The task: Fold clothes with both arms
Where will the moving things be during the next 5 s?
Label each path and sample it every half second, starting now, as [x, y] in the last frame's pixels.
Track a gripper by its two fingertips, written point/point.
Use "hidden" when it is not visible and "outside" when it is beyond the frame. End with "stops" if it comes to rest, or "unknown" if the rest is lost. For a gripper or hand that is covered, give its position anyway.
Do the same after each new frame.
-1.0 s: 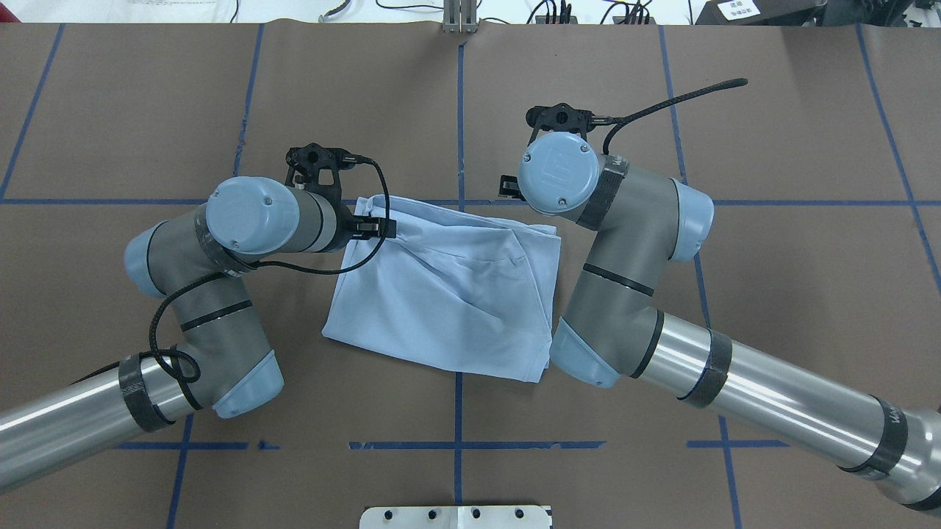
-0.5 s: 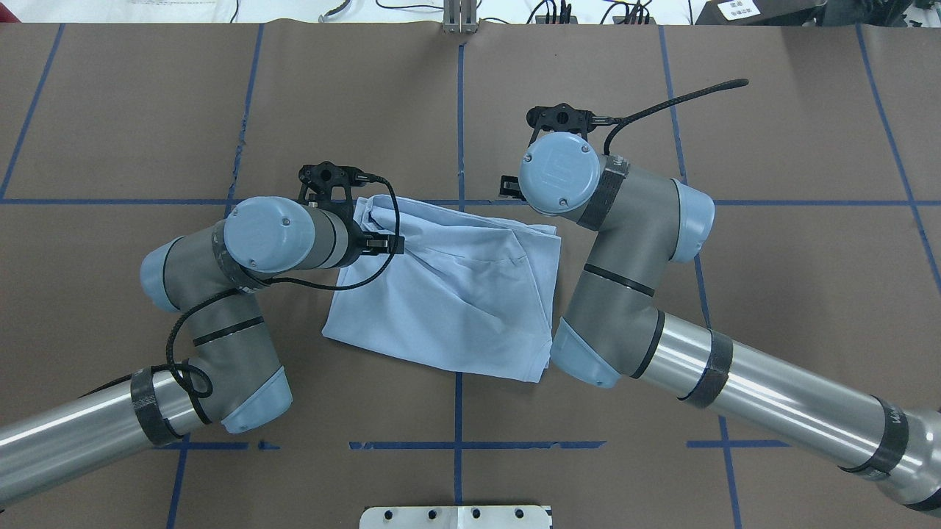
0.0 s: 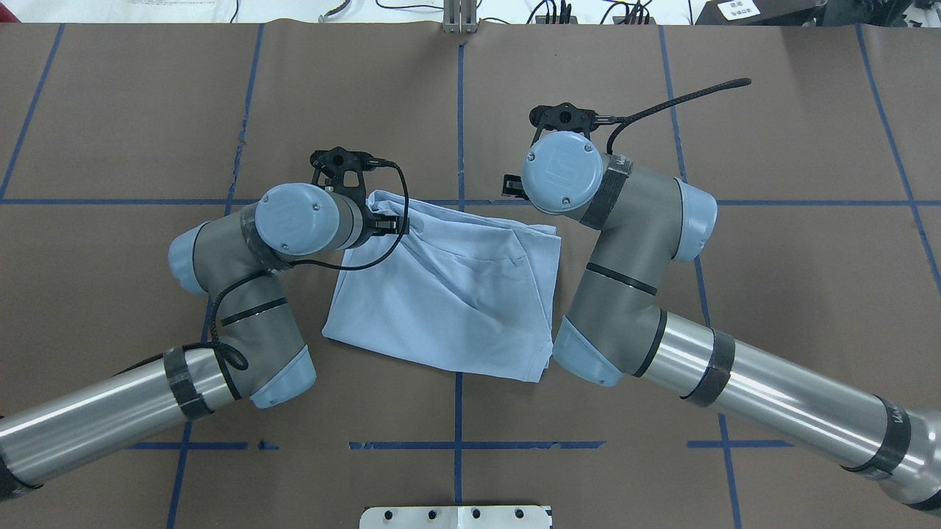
light blue shirt: [447, 287] [447, 286] [447, 287] [447, 287] [447, 287] [447, 287] [447, 287] [450, 284] [465, 272] [473, 265] [479, 261]
robot's left gripper: [347, 224]/[397, 226] [350, 174]/[399, 175] [336, 140]/[385, 144] [318, 127]/[367, 132] [314, 128]/[363, 133] [309, 131]/[359, 136] [309, 132]/[358, 137] [310, 132]/[360, 137] [311, 132]/[361, 137] [311, 133]/[361, 138] [302, 143]/[351, 148]
robot's right gripper: [524, 192]/[578, 197] [524, 191]/[578, 197] [502, 203]/[557, 212] [493, 239]/[540, 249] [508, 241]/[538, 245] [505, 237]/[530, 240] [509, 237]/[517, 238] [524, 229]/[524, 229] [547, 210]/[547, 210] [560, 192]/[561, 192] [559, 170]/[601, 172]

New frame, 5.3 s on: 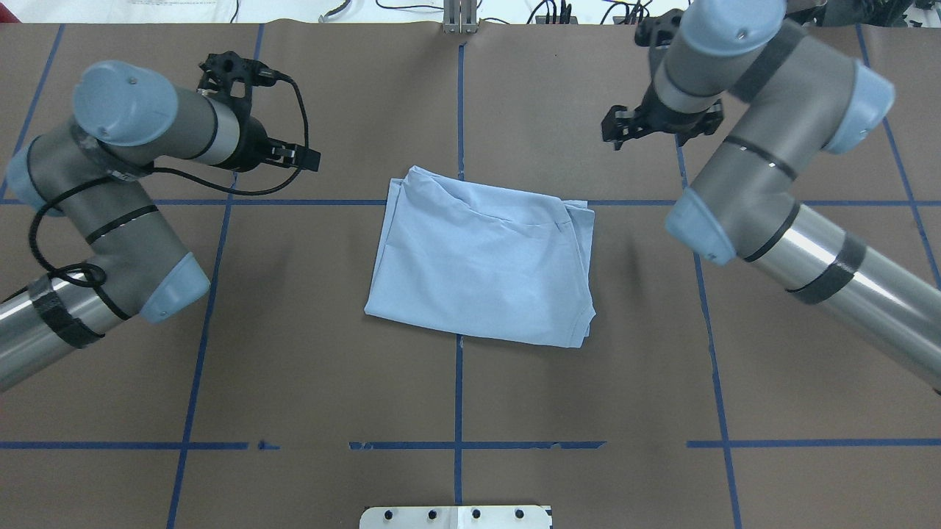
robot's left gripper: [260, 152]/[310, 163] [66, 112]/[119, 142] outside outside outside outside outside stops
robot's right gripper: [625, 143]/[683, 138] [851, 132]/[912, 114] outside outside outside stops

